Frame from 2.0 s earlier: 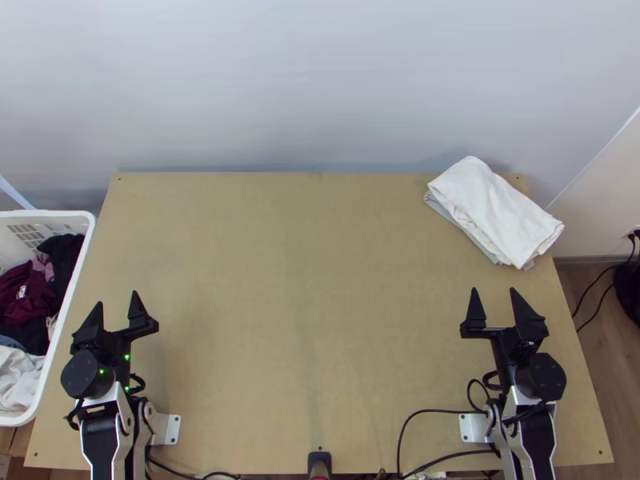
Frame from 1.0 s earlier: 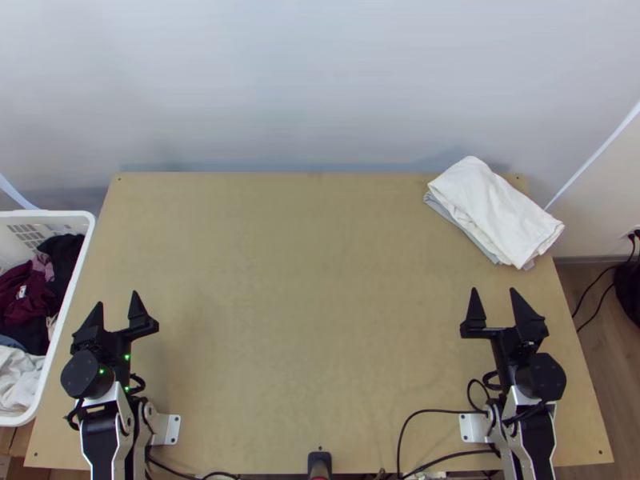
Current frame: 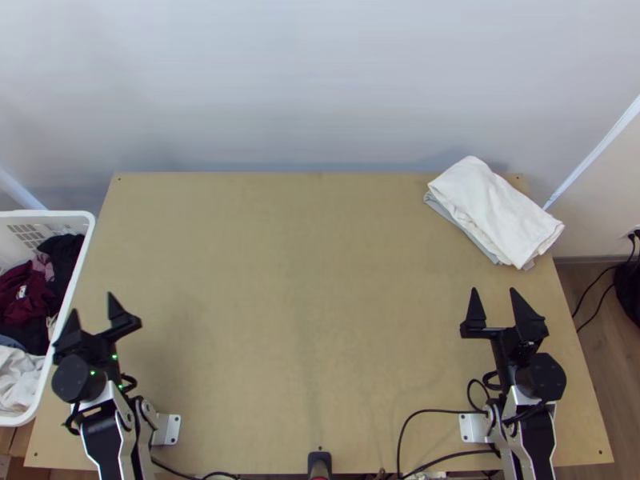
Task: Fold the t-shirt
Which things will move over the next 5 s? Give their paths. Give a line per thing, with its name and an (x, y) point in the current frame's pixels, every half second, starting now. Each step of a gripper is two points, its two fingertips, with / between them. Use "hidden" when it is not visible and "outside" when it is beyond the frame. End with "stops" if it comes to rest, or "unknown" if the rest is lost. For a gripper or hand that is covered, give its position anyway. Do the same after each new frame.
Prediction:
white t-shirt: (16, 378) (16, 378) (16, 378) (16, 378) (16, 378) (16, 379) (16, 368) (18, 330) (45, 278) (112, 288) (178, 298)
robot's left gripper: (94, 298)/(94, 298) (14, 255)/(14, 255) outside outside outside outside outside outside outside (149, 178)/(196, 185) (294, 208)/(335, 226)

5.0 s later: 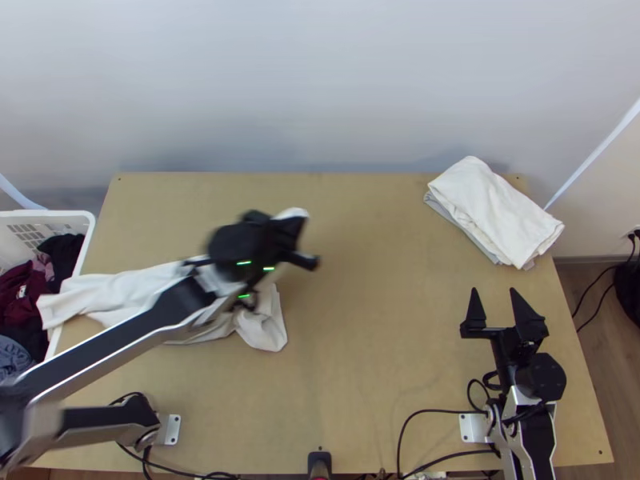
white t-shirt: (178, 298) (239, 277) (300, 256) (342, 234) (335, 268) (322, 284) (304, 287) stops
robot's left gripper: (294, 208)/(335, 226) (417, 196)/(462, 219) (417, 169)/(468, 191) (397, 9)/(397, 9) (354, 95)/(354, 95) (194, 152)/(233, 149) (191, 236)/(191, 236) (170, 258)/(170, 258) (156, 248)/(156, 248) (176, 265)/(176, 265) (179, 267)/(179, 267)
robot's right gripper: (494, 287)/(494, 287) (494, 287)/(494, 287) (494, 287)/(494, 287) (494, 287)/(494, 287) (494, 287)/(494, 287) (494, 287)/(494, 287) (494, 287)/(494, 287) (494, 287)/(494, 287) (494, 287)/(494, 287) (489, 287)/(489, 287) (478, 288)/(478, 288)

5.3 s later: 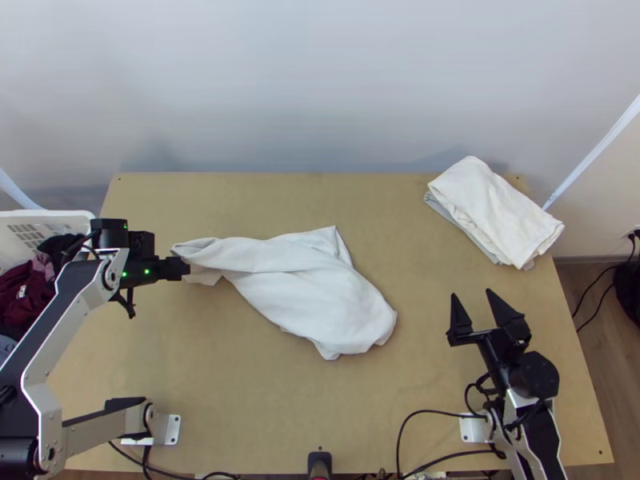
white t-shirt: (302, 287) (302, 287) (302, 287) (302, 287) (293, 283) (282, 279) (275, 277) (274, 262) (271, 223) (273, 207) (300, 280)
robot's left gripper: (180, 264)/(180, 264) (185, 254)/(185, 254) (188, 254)/(188, 254) (189, 255)/(189, 255) (167, 251)/(200, 250) (130, 208)/(166, 205) (130, 212)/(167, 209) (129, 205)/(154, 202) (77, 117)/(77, 117) (49, 136)/(106, 134) (137, 241)/(166, 249)
robot's right gripper: (471, 290)/(471, 290) (442, 274)/(442, 274) (379, 279)/(379, 279) (370, 287)/(370, 287) (367, 289)/(367, 289) (379, 262)/(379, 262) (370, 294)/(370, 294) (369, 272)/(369, 272) (405, 163)/(405, 163) (435, 156)/(435, 156) (419, 286)/(419, 286)

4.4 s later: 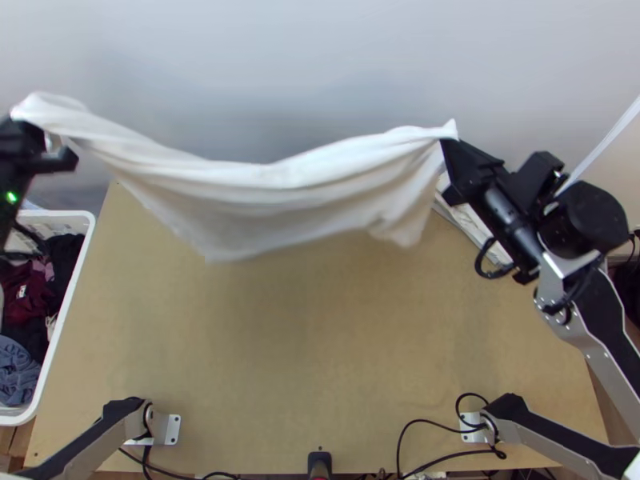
white t-shirt: (268, 192) (294, 265) (308, 317) (308, 327) (309, 329) (309, 329) (310, 326) (312, 320) (315, 315) stops
robot's left gripper: (27, 103)/(67, 100) (124, 229)/(169, 237) (167, 298)/(199, 321) (167, 320)/(194, 348) (166, 318)/(193, 346) (173, 321)/(183, 331) (173, 319)/(182, 329) (177, 323)/(177, 323) (161, 298)/(189, 327) (206, 295)/(206, 295) (171, 273)/(171, 273)
robot's right gripper: (443, 131)/(443, 131) (417, 263)/(417, 263) (408, 363)/(408, 363) (403, 346)/(403, 346) (363, 301)/(363, 301) (340, 291)/(340, 291) (333, 290)/(333, 290) (327, 294)/(327, 294) (357, 258)/(357, 258) (370, 255)/(370, 255) (372, 259)/(372, 259)

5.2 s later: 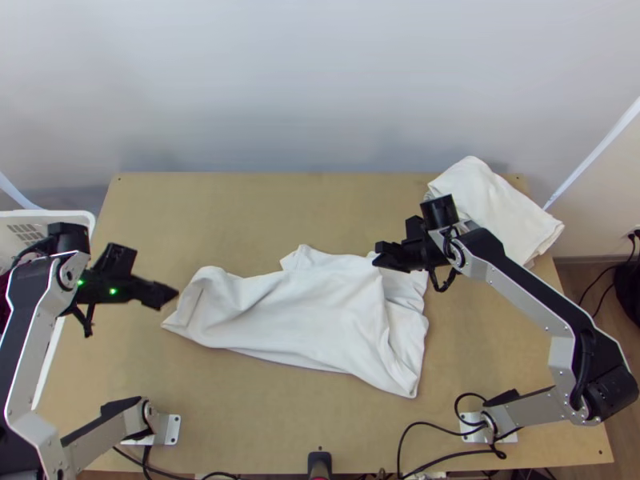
white t-shirt: (313, 315) (313, 315) (313, 315) (313, 315) (313, 315) (313, 314) (309, 306) (306, 263) (299, 189) (291, 129) (300, 178)
robot's left gripper: (168, 289)/(168, 289) (170, 289)/(170, 289) (171, 304)/(171, 304) (179, 304)/(179, 304) (189, 304)/(189, 304) (186, 289)/(186, 289) (168, 262)/(168, 262) (138, 202)/(138, 202) (47, 136)/(95, 130) outside/(16, 72) outside
robot's right gripper: (372, 260)/(372, 260) (372, 260)/(372, 260) (371, 261)/(371, 261) (372, 260)/(372, 260) (372, 260)/(372, 260) (372, 260)/(372, 260) (387, 247)/(387, 247) (413, 178)/(413, 178) (469, 70)/(469, 70) (533, 7)/(533, 7) outside

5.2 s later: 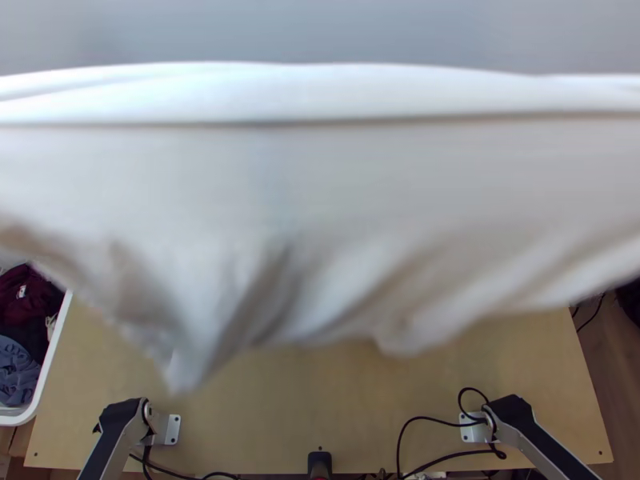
white t-shirt: (305, 208) (320, 310) (325, 323) (319, 326) (319, 314) (319, 295) (317, 279) stops
robot's left gripper: outside outside/(5, 182) (99, 246)/(127, 240) (136, 241)/(172, 233) (162, 218)/(184, 211) (183, 188)/(183, 188) (185, 172)/(185, 172) (184, 162)/(184, 162) (158, 171)/(158, 171) (168, 265)/(168, 265) (169, 283)/(169, 283)
robot's right gripper: outside outside (478, 224)/(522, 221) (449, 223)/(458, 223) (411, 189)/(446, 194) (411, 172)/(436, 177) (418, 156)/(418, 156) (426, 143)/(426, 143) (484, 192)/(484, 192) (461, 320)/(461, 320) (440, 357)/(440, 357)

